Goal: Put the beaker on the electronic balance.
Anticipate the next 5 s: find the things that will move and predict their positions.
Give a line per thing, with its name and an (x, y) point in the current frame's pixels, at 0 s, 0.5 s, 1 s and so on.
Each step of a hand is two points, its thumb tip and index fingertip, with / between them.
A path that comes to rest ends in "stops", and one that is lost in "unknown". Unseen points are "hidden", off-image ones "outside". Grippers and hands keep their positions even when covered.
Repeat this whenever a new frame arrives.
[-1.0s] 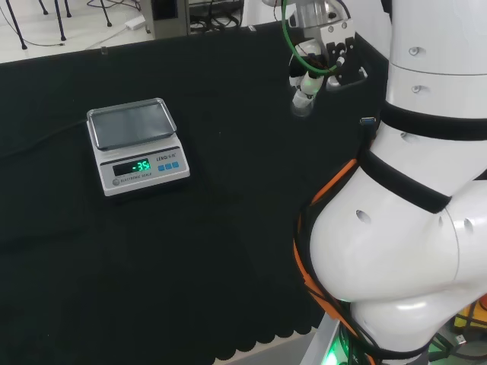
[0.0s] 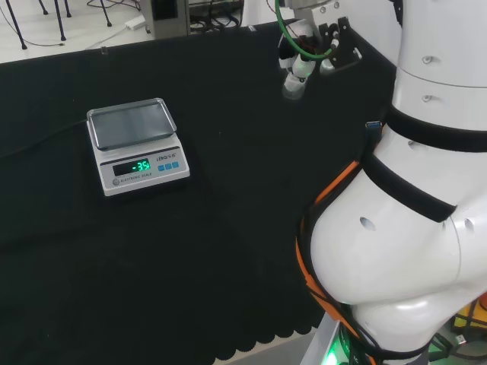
clear glass beaker: (294, 83) (275, 72) (258, 65) (233, 67) (206, 71) (180, 76) (158, 81) (143, 88) (137, 96) (138, 100) (146, 102)
white and black robot hand: (291, 89)/(285, 69) (271, 78)/(265, 58) (254, 71)/(247, 50) (230, 74)/(221, 53) (203, 78)/(193, 57) (178, 82)/(166, 63) (156, 88)/(143, 69) (141, 96)/(128, 78) (137, 105)/(122, 88) (138, 109)/(123, 93) (147, 109)/(131, 94)

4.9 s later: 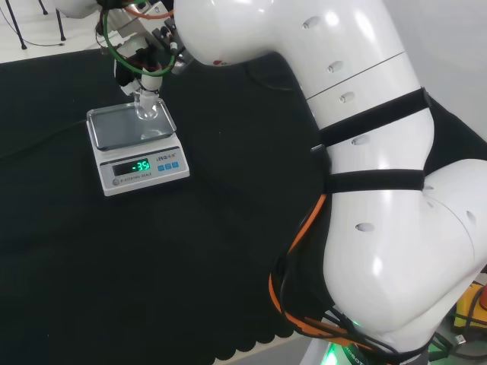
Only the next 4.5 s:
clear glass beaker: (146, 101) (146, 107) (139, 110) (137, 110) (136, 111) (136, 112) (134, 110) stops
white and black robot hand: (147, 108)/(131, 93) (146, 114)/(130, 100) (139, 116)/(124, 103) (137, 118)/(121, 104) (136, 120)/(120, 105) (135, 121)/(119, 106) (137, 123)/(107, 100) (139, 123)/(103, 92) (145, 109)/(111, 77) (152, 88)/(123, 57)

